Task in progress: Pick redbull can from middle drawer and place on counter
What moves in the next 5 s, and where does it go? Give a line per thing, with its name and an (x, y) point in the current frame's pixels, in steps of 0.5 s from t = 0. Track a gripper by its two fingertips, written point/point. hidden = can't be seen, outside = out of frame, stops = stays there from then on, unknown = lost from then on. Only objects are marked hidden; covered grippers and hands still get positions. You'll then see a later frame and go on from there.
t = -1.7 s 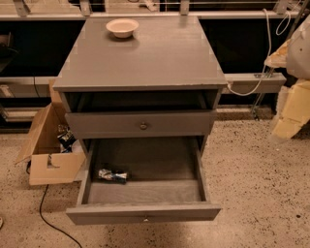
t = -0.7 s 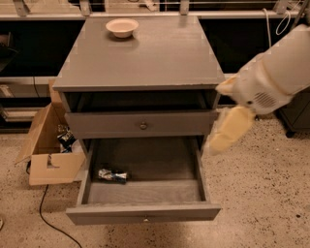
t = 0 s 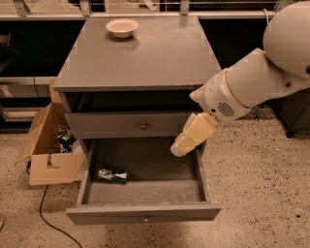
gripper with yellow fingers: (174, 153)/(190, 95) (161, 172)/(175, 115) (147, 187)/(158, 135) (140, 192)/(151, 142) (135, 195)/(146, 149) (131, 197)/(143, 154) (126, 195)/(140, 157) (122, 193)/(137, 159) (116, 192)/(131, 159) (110, 187)/(121, 163) (105, 183)/(111, 168)

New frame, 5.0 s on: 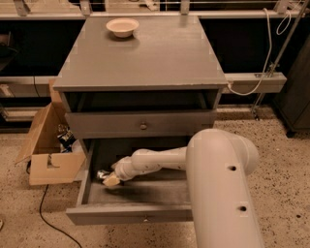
blue and silver Red Bull can: (110, 177) (109, 177) (107, 177) (115, 172) (124, 168) (131, 160) (132, 139) (130, 119) (128, 107) (126, 90) (132, 61)
gripper with yellow fingers: (105, 183)/(111, 168) (104, 182)/(109, 168) (103, 182)/(108, 169) (112, 177)/(115, 164) (120, 173)/(123, 159) (126, 164)/(128, 150) (128, 146)/(127, 129) (126, 125)/(124, 108) (123, 114)/(121, 95) (121, 98)/(119, 79) (127, 68)/(127, 49)

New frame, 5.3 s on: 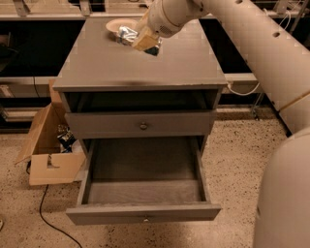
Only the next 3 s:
blue and silver Red Bull can: (139, 41) (140, 44) (141, 46) (140, 48) (138, 48) (137, 54) (137, 59)
gripper with yellow fingers: (134, 47)/(136, 30) (135, 49)/(137, 33) (135, 50)/(139, 36) (134, 51)/(139, 38) (131, 52)/(136, 39) (130, 57)/(134, 45) (129, 62)/(133, 50)

